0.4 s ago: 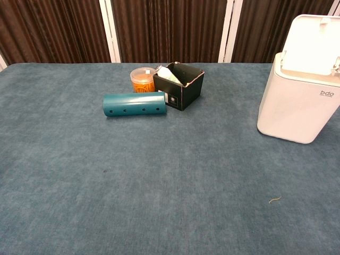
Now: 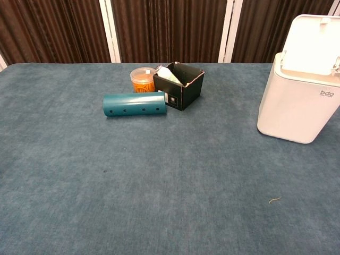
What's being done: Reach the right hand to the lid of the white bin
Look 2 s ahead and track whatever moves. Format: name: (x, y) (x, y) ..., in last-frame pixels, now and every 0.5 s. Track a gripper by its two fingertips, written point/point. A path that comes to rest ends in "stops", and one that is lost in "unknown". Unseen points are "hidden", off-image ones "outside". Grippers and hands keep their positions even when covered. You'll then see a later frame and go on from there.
white bin lid: (313, 45) (313, 45) (313, 45) (315, 46) (314, 60)
black robot gripper: outside outside outside (324, 26)/(327, 27) (322, 57)/(325, 58)

